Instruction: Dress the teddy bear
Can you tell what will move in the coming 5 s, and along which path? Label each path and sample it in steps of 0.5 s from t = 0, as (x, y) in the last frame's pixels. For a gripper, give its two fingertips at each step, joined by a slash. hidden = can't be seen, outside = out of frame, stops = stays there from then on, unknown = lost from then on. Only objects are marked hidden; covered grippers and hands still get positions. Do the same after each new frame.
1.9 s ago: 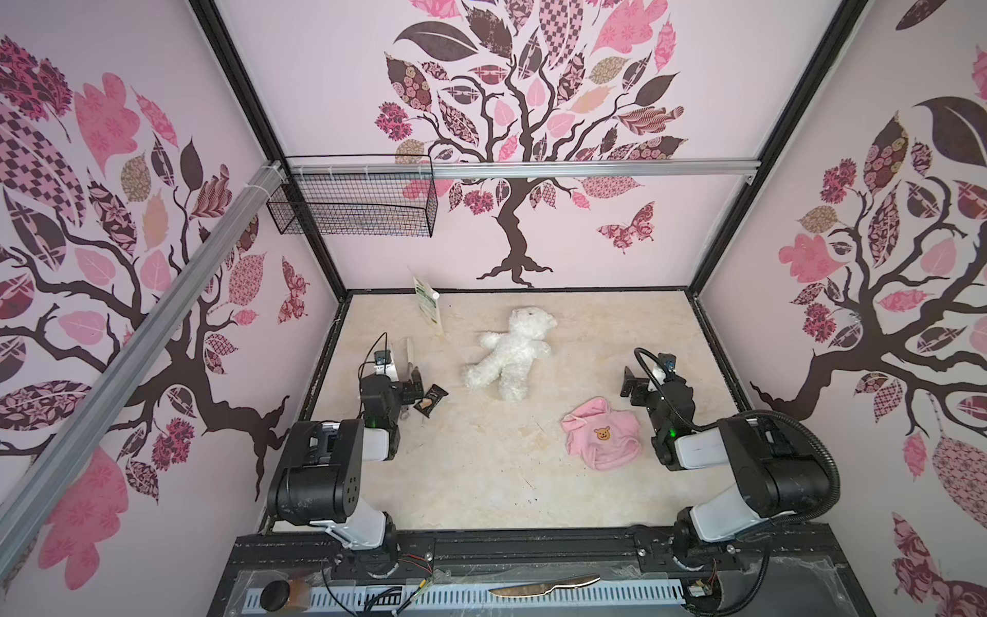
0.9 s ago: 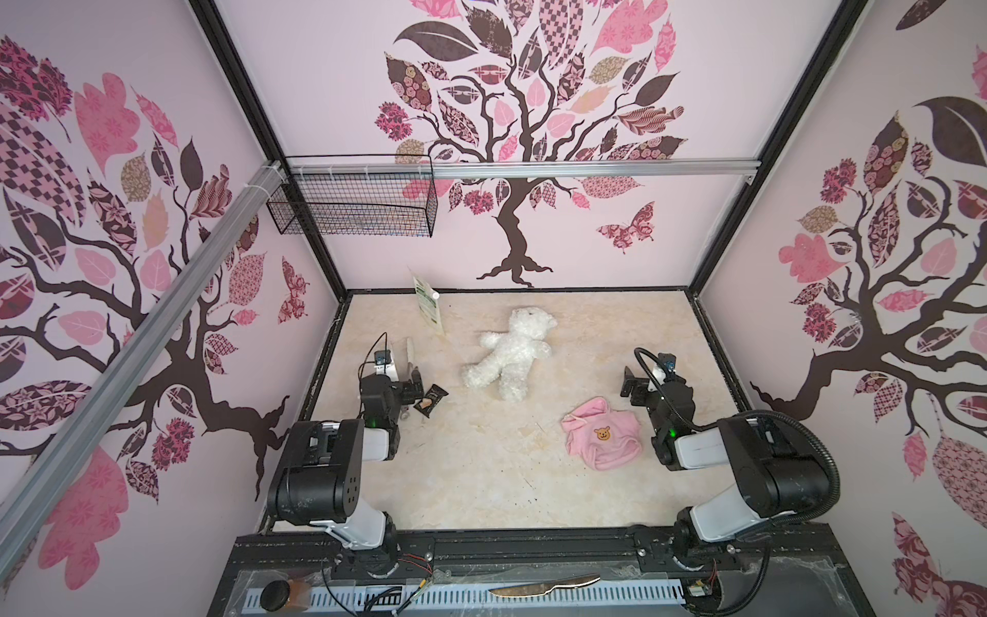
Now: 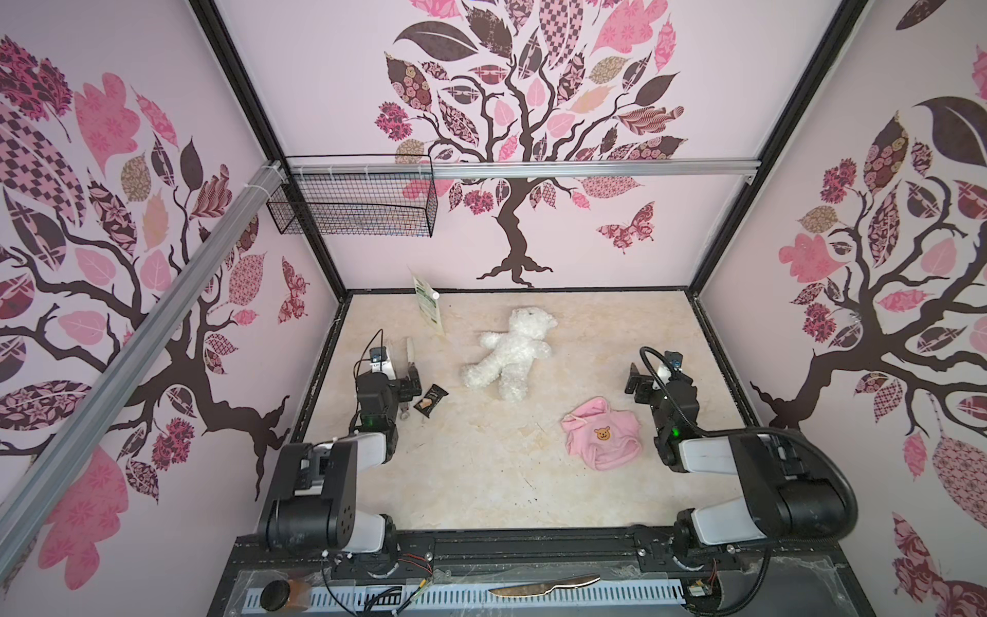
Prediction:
white teddy bear: (512, 352) (512, 352) (512, 352) (545, 349) (554, 347) (555, 344) (537, 367) (503, 409) (492, 403) (489, 392) (484, 394)
robot's left gripper: (375, 368)/(412, 364) (413, 356)/(444, 348) (465, 355)/(490, 350) (526, 363)/(547, 361) (528, 365)/(551, 360) (540, 353)/(557, 345) (521, 369)/(526, 368) (491, 415)/(495, 415) (481, 412)/(484, 413) (478, 404)/(481, 407) (471, 399)/(474, 402)
robot's right gripper: (633, 364)/(671, 368) (631, 344)/(661, 357) (560, 375)/(585, 377) (573, 392)/(603, 395) (582, 375)/(612, 379) (570, 358)/(591, 364) (568, 377)/(586, 382) (548, 391)/(564, 394) stops

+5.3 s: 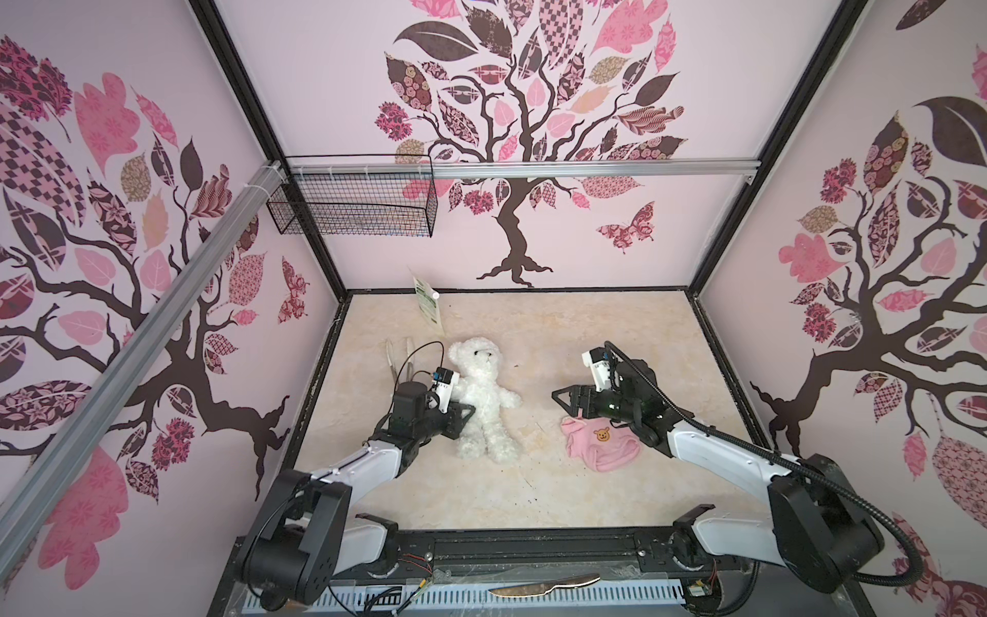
white teddy bear: (481, 395) (503, 378) (547, 368) (555, 358) stops
pink teddy hoodie: (601, 435) (602, 435) (604, 437) (604, 437) (588, 446) (537, 458) (517, 456) (507, 442) (488, 426) stops
robot's left gripper: (469, 406)/(474, 408) (477, 379)/(482, 379) (539, 374)/(544, 373) (535, 364)/(553, 362) (506, 346)/(534, 350) (444, 387)/(473, 386) (475, 433)/(494, 436) (494, 450)/(509, 453) (483, 435)/(503, 443) (465, 419)/(492, 425) (474, 418)/(500, 428)
robot's right gripper: (552, 395)/(569, 394) (555, 395)/(574, 395) (580, 408)/(604, 409) (592, 424)/(612, 427) (585, 442)/(587, 442) (516, 462)/(517, 462) (526, 448)/(531, 446) (539, 463)/(544, 461) (510, 421)/(517, 418) (508, 447)/(521, 440) (516, 430)/(517, 430)

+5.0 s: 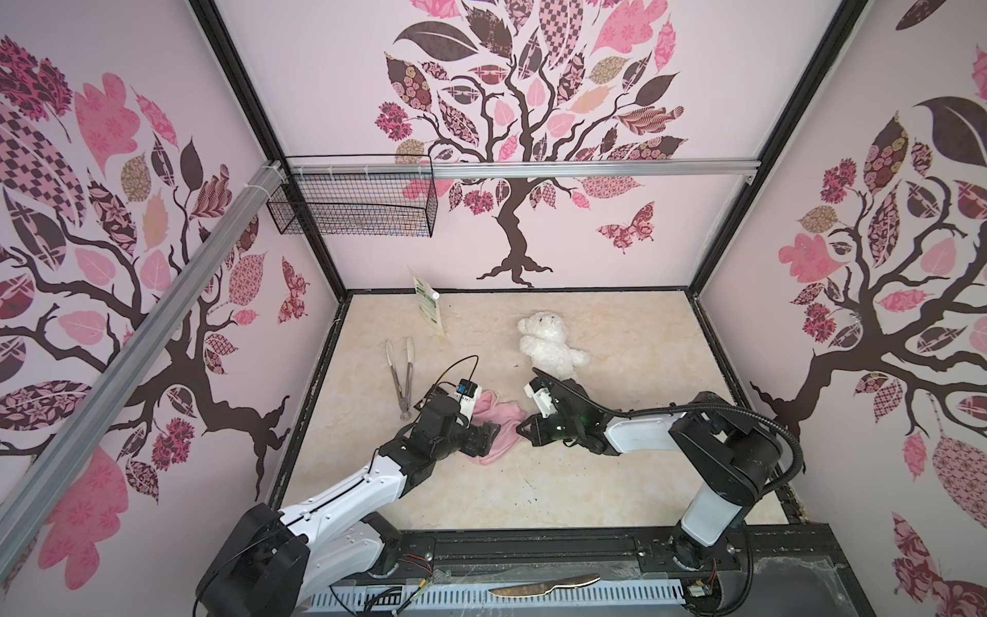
white teddy bear: (552, 358) (552, 358) (552, 358) (552, 358) (552, 358) (552, 358) (553, 359) (555, 363) (573, 401) (560, 447) (549, 465)
robot's left gripper: (474, 418)/(500, 428) (490, 426)/(512, 443) (490, 428)/(506, 441) (492, 424)/(501, 430) (495, 425)/(495, 425) (481, 407)/(482, 408) (484, 408)/(484, 408) (486, 409)/(486, 409) (480, 404)/(481, 404) (487, 402)/(488, 403) (494, 403)/(495, 404)
robot's right gripper: (516, 430)/(517, 430) (519, 425)/(520, 425) (516, 422)/(517, 422) (517, 423)/(518, 423) (516, 424)/(522, 423) (540, 373)/(570, 364) (544, 327)/(575, 326) (535, 334)/(558, 333) (554, 374)/(562, 374) (522, 475)/(525, 469) (516, 442)/(518, 438)

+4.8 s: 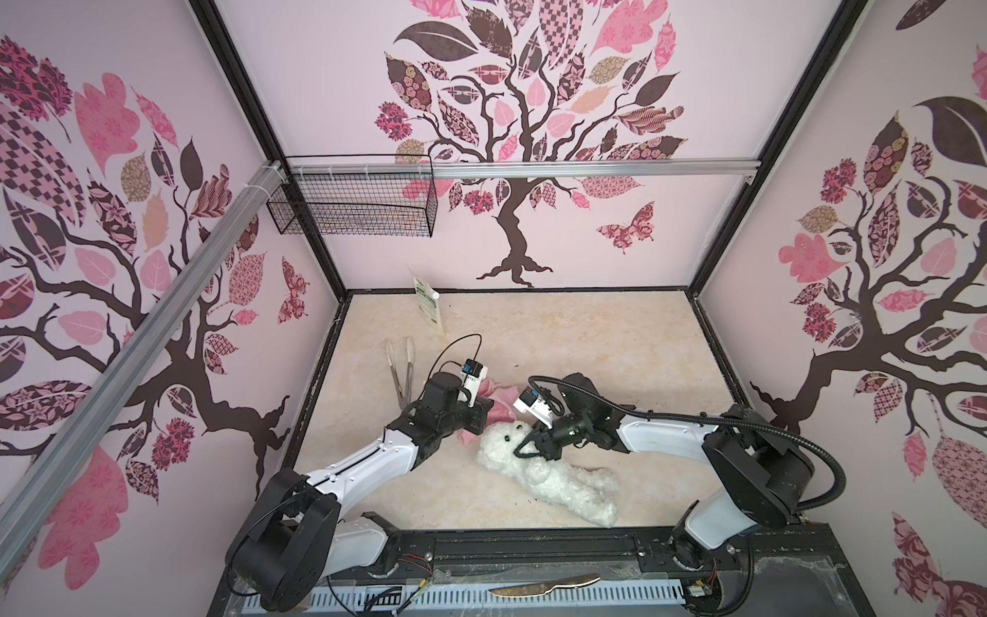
white teddy bear: (547, 472) (551, 453) (554, 454) (555, 456) (554, 454) (555, 451) (557, 453) stops
robot's left gripper: (492, 403)/(493, 403) (496, 405)/(497, 405) (502, 412)/(503, 412) (500, 411)/(501, 411) (501, 413)/(501, 414) (506, 419)/(507, 419) (514, 409)/(516, 410) (528, 407)/(530, 408) (539, 397)/(543, 399) (534, 398)/(545, 406) (522, 396)/(537, 406)
robot's right gripper: (513, 454)/(515, 449) (521, 429)/(524, 424) (530, 419)/(535, 415) (525, 436)/(528, 430) (529, 423)/(532, 418) (527, 424)/(531, 420) stops

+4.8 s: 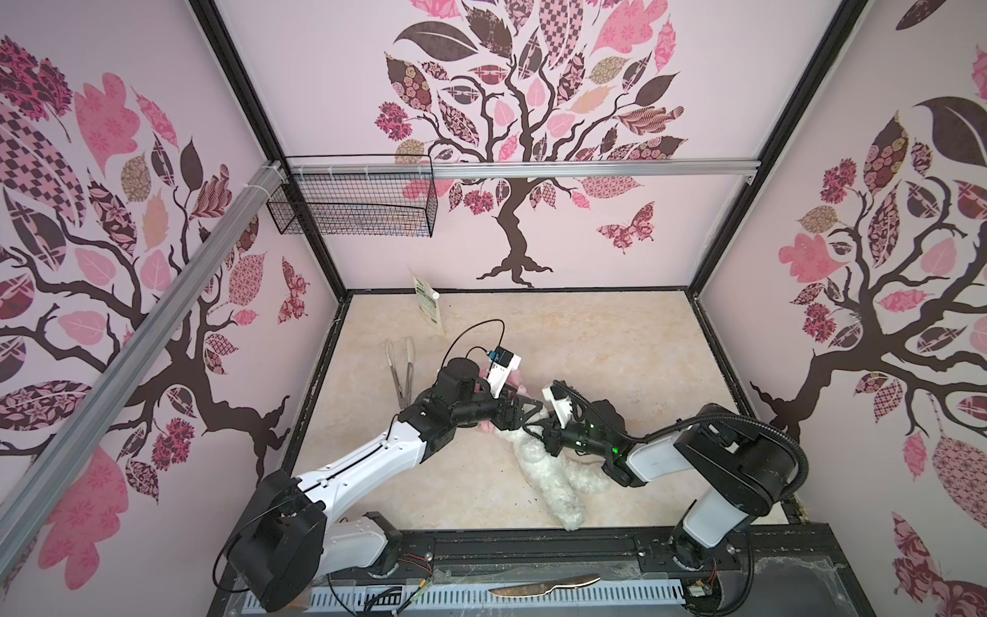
white teddy bear: (551, 458) (552, 459) (553, 460) (557, 463) (564, 471) (568, 476) (563, 460) (560, 454) stops
pink teddy hoodie: (500, 401) (503, 400) (501, 403) (496, 411) (495, 419) (497, 423) (499, 420) (502, 418) (504, 416) (504, 412) (499, 407)
robot's left gripper: (525, 394)/(541, 405) (530, 405)/(539, 412) (534, 408)/(546, 419) (517, 396)/(535, 406) (516, 406)/(517, 407) (506, 408)/(507, 408) (513, 414)/(513, 414) (516, 420)/(517, 420) (527, 422)/(530, 424) (516, 408)/(535, 420) (490, 394)/(520, 406)
robot's right gripper: (520, 425)/(523, 422) (521, 426)/(523, 423) (522, 426)/(524, 423) (524, 433)/(526, 429) (528, 439)/(530, 436) (539, 454)/(539, 450) (531, 436)/(530, 433) (530, 425)/(532, 422) stops

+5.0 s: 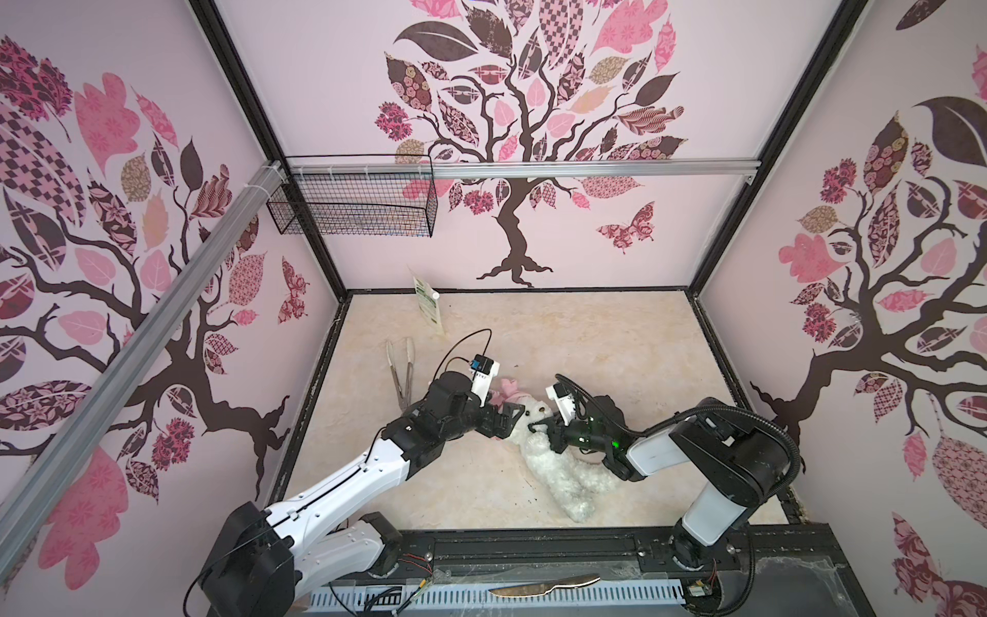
white teddy bear: (555, 457) (555, 457) (555, 457) (557, 458) (558, 460) (561, 461) (565, 463) (568, 466) stops
pink teddy hoodie: (500, 407) (497, 409) (498, 411) (500, 414) (500, 415) (505, 416) (517, 416) (526, 419) (528, 423) stops
robot's left gripper: (493, 395)/(523, 408) (471, 396)/(485, 396) (488, 411)/(496, 412) (496, 407)/(505, 408) (491, 416)/(499, 416) (507, 420)/(514, 421) (516, 422)/(524, 424) (524, 418)/(536, 419) (518, 431)/(534, 433) (530, 442)/(545, 445) (537, 427)/(546, 429)
robot's right gripper: (527, 426)/(529, 424) (529, 429)/(532, 427) (529, 429)/(531, 426) (531, 434)/(533, 430) (531, 434)/(534, 430) (533, 435)/(536, 430) (538, 436)/(541, 432) (546, 432)/(548, 427) (541, 444)/(543, 438) (543, 451)/(545, 445) (545, 439)/(548, 434)

